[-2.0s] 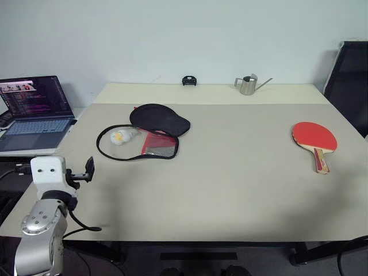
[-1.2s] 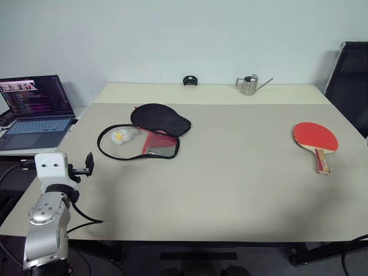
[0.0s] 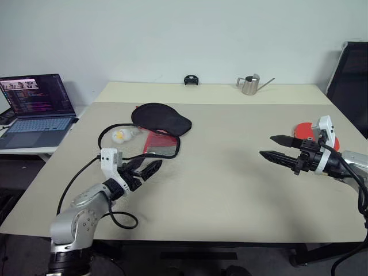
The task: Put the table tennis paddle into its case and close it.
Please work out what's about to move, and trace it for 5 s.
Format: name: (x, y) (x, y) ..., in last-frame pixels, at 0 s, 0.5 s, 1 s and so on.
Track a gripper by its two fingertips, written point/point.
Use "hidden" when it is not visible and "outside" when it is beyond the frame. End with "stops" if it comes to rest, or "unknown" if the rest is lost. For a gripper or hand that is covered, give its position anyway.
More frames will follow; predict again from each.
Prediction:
red and black paddle case: (146, 132) (146, 132) (146, 132) (146, 132) (155, 132) (175, 137) (197, 149) (206, 159) (195, 150) (189, 148) (185, 151)
white duck keychain: (122, 136) (122, 136) (122, 136) (123, 135) (126, 133) (135, 130) (159, 132) (171, 135) stops
left gripper: (145, 157)/(162, 160) (141, 159)/(155, 154) (137, 159)/(147, 149) (140, 156)/(148, 144) (147, 152)/(150, 147) (162, 152)/(164, 150) (181, 157)/(182, 155) (186, 160)/(188, 159) (173, 152)/(175, 151) (164, 151)/(166, 150) (153, 151)/(157, 152)
right gripper: (259, 152)/(270, 137) (257, 152)/(266, 136) (253, 152)/(262, 135) (249, 158)/(256, 137) (249, 158)/(257, 138) (249, 159)/(257, 138) (253, 159)/(261, 139) (254, 160)/(263, 140) (252, 163)/(260, 142) (248, 165)/(255, 144) (246, 164)/(254, 144)

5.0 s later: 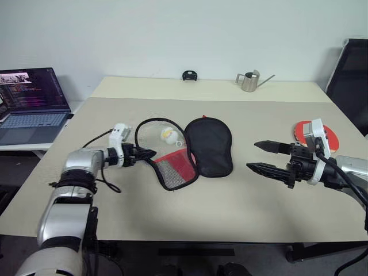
red and black paddle case: (185, 151) (181, 150) (183, 150) (181, 150) (178, 151) (177, 149) (182, 145) (205, 148) (214, 154) (221, 157) (224, 158)
red table tennis paddle: (317, 141) (312, 140) (314, 141) (311, 140) stops
white duck keychain: (170, 136) (167, 136) (169, 136) (166, 136) (164, 136) (163, 136) (165, 136) (174, 135) (182, 135) (189, 136) (192, 136)
left gripper: (153, 151)/(157, 152) (124, 155)/(129, 156) (121, 128)/(133, 130) (147, 134)/(155, 140) (151, 133)/(157, 142) (154, 141)/(159, 153) (158, 154)/(161, 168) (170, 162)/(171, 177) (182, 163)/(182, 181) (187, 164)/(187, 181) (189, 164)/(190, 181)
right gripper: (246, 164)/(254, 144) (238, 152)/(250, 135) (223, 150)/(236, 141) (216, 155)/(232, 150) (210, 158)/(221, 154) (212, 156)/(217, 154) (219, 150)/(221, 148) (242, 153)/(245, 152) (253, 159)/(256, 158) (260, 163)/(263, 162) (264, 164)/(268, 163)

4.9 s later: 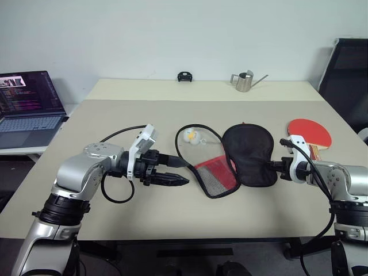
red table tennis paddle: (310, 139) (310, 139) (312, 140) (311, 139) (310, 139) (307, 139) (305, 140) (305, 156) (303, 165) (300, 166) (298, 165)
left gripper: (189, 164)/(190, 181) (190, 164)/(190, 182) (202, 144)/(205, 161) (205, 144)/(209, 161) (208, 144)/(212, 161) (210, 144)/(214, 162) (207, 148)/(210, 165) (208, 156)/(210, 175) (211, 161)/(213, 181) (211, 162)/(212, 182) (209, 163)/(211, 183)
right gripper: (264, 164)/(267, 163) (264, 160)/(273, 160) (282, 146)/(302, 145) (288, 148)/(307, 146) (294, 150)/(312, 146) (297, 151)/(312, 147) (301, 154)/(310, 152) (305, 176)/(314, 174) (304, 186)/(314, 183) (300, 185)/(314, 182) (299, 183)/(311, 181)

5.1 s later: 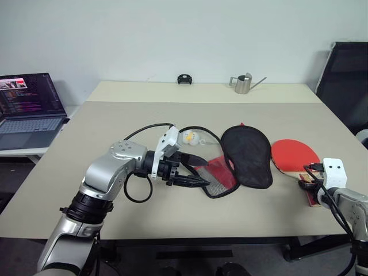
red and black paddle case: (224, 159) (224, 159) (224, 159) (224, 159) (224, 159) (224, 159) (224, 159) (224, 159) (225, 159) (230, 159) (239, 157)
red table tennis paddle: (297, 164) (282, 151) (262, 135) (245, 136) (248, 145) (248, 148) (248, 148) (248, 148) (250, 148) (255, 149) (258, 150)
white duck keychain: (191, 137) (191, 137) (191, 137) (193, 136) (191, 136) (191, 136) (191, 136) (191, 136) (192, 136) (198, 136) (201, 136)
left gripper: (208, 163)/(210, 183) (204, 162)/(206, 181) (200, 159)/(204, 177) (199, 159)/(202, 177) (199, 159)/(202, 177) (199, 160)/(202, 177) (196, 156)/(202, 172) (190, 153)/(198, 167) (159, 152)/(172, 159) (159, 148)/(172, 155) (183, 142)/(196, 149)
right gripper: (298, 182)/(311, 181) (283, 169)/(294, 167) (263, 152)/(274, 151) (245, 153)/(255, 151) (250, 162)/(260, 160) (249, 164)/(260, 162) (250, 156)/(266, 151) (251, 150)/(270, 139) (248, 152)/(261, 136) (249, 155)/(260, 136) (254, 156)/(266, 138)

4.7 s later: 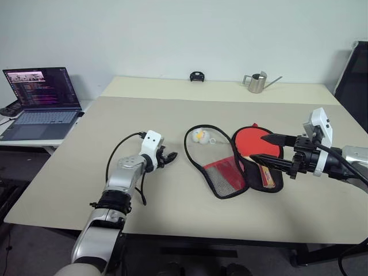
red and black paddle case: (233, 159) (243, 155) (253, 151) (256, 152) (254, 155) (254, 156) (250, 155) (246, 154) (241, 158) (231, 167) (220, 181)
red table tennis paddle: (258, 150) (258, 150) (258, 150) (254, 148) (253, 148) (253, 148) (250, 147) (245, 148) (240, 152) (230, 160) (220, 173)
white duck keychain: (201, 136) (201, 136) (200, 136) (198, 136) hidden (197, 136) (194, 136) (191, 137) (191, 138) (191, 138) (195, 140)
left gripper: (165, 147)/(178, 153) (196, 138)/(208, 146) (226, 130)/(239, 139) (235, 123)/(248, 132) (220, 126)/(230, 138) (204, 135)/(210, 151) (202, 134)/(207, 151) (199, 140)/(204, 157) (190, 155)/(194, 172) (182, 172)/(183, 191) (180, 186)/(179, 207)
right gripper: (250, 156)/(260, 137) (256, 156)/(269, 138) (263, 155)/(277, 138) (269, 156)/(285, 140) (268, 156)/(286, 146) (264, 159)/(282, 154) (259, 162)/(276, 159) (255, 162)/(267, 160) (250, 167)/(256, 167) (238, 176)/(242, 175) (227, 190)/(231, 188)

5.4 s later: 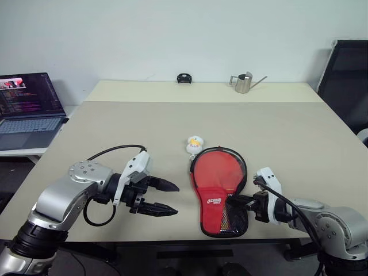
left gripper: (179, 190)/(178, 212) (179, 192)/(178, 214) (178, 191)/(177, 214) (180, 187)/(179, 209) (180, 166)/(187, 182) (172, 145)/(184, 156) (182, 139)/(197, 150) (192, 143)/(206, 151) (194, 148)/(205, 152) (194, 154)/(203, 150) (194, 159)/(202, 147)
right gripper: (226, 200)/(229, 198) (229, 203)/(232, 201) (234, 203)/(241, 200) (240, 196)/(255, 191) (221, 178)/(236, 166) (203, 186)/(216, 171) (200, 183)/(214, 169) (198, 181)/(212, 168) stops

